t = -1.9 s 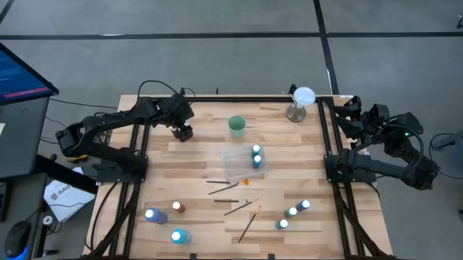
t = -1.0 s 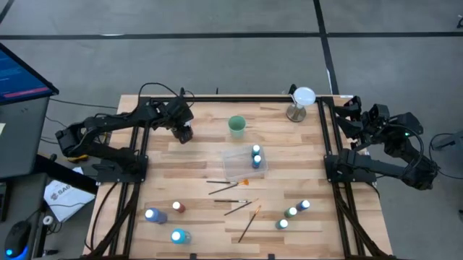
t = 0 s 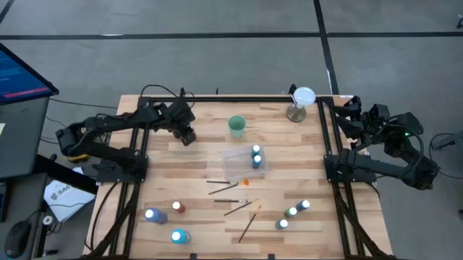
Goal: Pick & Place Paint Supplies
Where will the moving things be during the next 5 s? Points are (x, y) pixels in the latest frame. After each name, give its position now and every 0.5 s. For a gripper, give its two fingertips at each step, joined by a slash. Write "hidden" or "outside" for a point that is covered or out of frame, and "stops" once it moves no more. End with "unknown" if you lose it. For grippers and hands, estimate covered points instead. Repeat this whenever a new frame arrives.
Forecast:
red paint bottle with white cap: (191, 131) (209, 139) (227, 148) (243, 157) (244, 157) (243, 156) (244, 153) stops
robot's left gripper: (190, 125)/(193, 129) (206, 122)/(208, 126) (222, 135)/(224, 139) (239, 148)/(241, 153) (241, 148)/(243, 153) (241, 149)/(243, 154) (244, 146)/(245, 151) stops

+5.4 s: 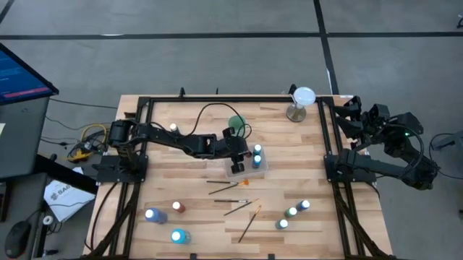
red paint bottle with white cap: (246, 153) (244, 157) (242, 163) (242, 162) stops
robot's left gripper: (246, 145)/(247, 151) (246, 141)/(248, 149) (237, 145)/(239, 153) (242, 151)/(245, 160) (241, 151)/(245, 160) (241, 153)/(245, 162) (242, 153)/(245, 162) (241, 154)/(245, 163) (239, 156)/(242, 164) (236, 162)/(238, 167) (238, 160)/(240, 165)

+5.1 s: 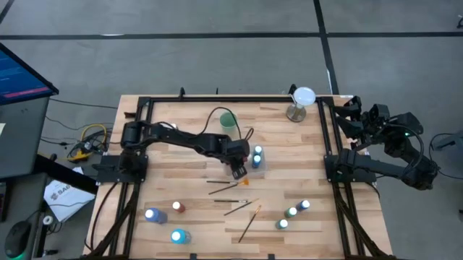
red paint bottle with white cap: (239, 160) (245, 145) (233, 137) (214, 158) (207, 165) stops
robot's left gripper: (239, 159)/(242, 163) (249, 142)/(251, 147) (235, 135)/(235, 141) (215, 160)/(213, 166) (213, 163)/(210, 169) (212, 165)/(210, 171) (213, 164)/(210, 170) stops
robot's right gripper: (335, 116)/(333, 108) (335, 116)/(333, 108) (335, 116)/(333, 108) (335, 116)/(333, 108) (335, 116)/(333, 108) (339, 114)/(336, 107) (349, 111)/(342, 105) (268, 121)/(268, 115) (226, 144)/(225, 131) (214, 163)/(211, 149) (204, 164)/(202, 150)

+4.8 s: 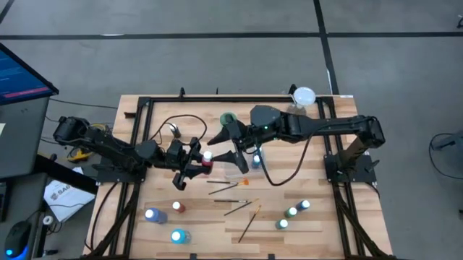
red paint bottle with white cap: (207, 162) (207, 162) (212, 154) (216, 146) (243, 137) (255, 142) (248, 162) (248, 163) (250, 165) stops
robot's left gripper: (213, 162)/(211, 168) (213, 161)/(211, 167) (213, 160)/(211, 166) (217, 156)/(214, 168) (215, 154)/(212, 164) (204, 144)/(200, 154) (205, 144)/(201, 154) (205, 141)/(202, 151) stops
robot's right gripper: (210, 161)/(207, 146) (203, 163)/(201, 150) (203, 158)/(202, 152) (214, 141)/(214, 135) (256, 114)/(257, 108) (246, 139)/(247, 134) (243, 161)/(244, 155) (242, 161)/(244, 156) (244, 163)/(245, 158) stops

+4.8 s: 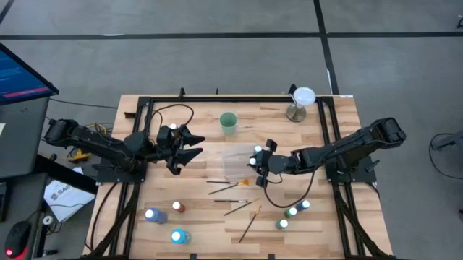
robot's left gripper: (205, 139)/(202, 148) (205, 138)/(203, 147) (205, 137)/(203, 147) (205, 136)/(203, 146) (205, 136)/(203, 145) (205, 136)/(203, 145) (205, 135)/(203, 144) (204, 132)/(203, 141) (204, 132)/(203, 140) (204, 127)/(203, 136) (204, 127)/(203, 135)

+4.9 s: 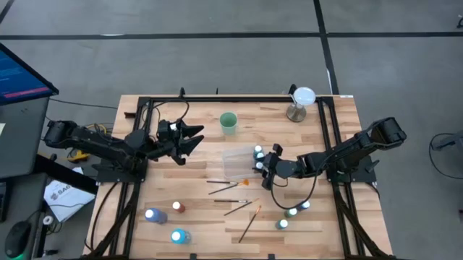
black paint bottle with white cap: (176, 131) hidden hidden hidden (176, 131) (176, 131) (176, 131) (176, 131) (178, 130) (182, 128) (189, 124)
robot's left gripper: (204, 127)/(203, 135) (204, 127)/(203, 135) (208, 130)/(208, 137) (191, 125)/(194, 131) (178, 118)/(184, 124) (177, 117)/(183, 123) (176, 120)/(182, 125) (174, 121)/(181, 126) (177, 126)/(180, 129) (181, 120)/(184, 122) (187, 115)/(190, 118)
robot's right gripper: (252, 168)/(255, 160) (247, 171)/(249, 161) (262, 151)/(263, 141) (320, 124)/(320, 116) (338, 121)/(337, 115) (335, 122)/(334, 117) (327, 123)/(328, 118) (328, 121)/(328, 117) (328, 121)/(328, 116) (328, 120)/(329, 115) (315, 137)/(315, 131)

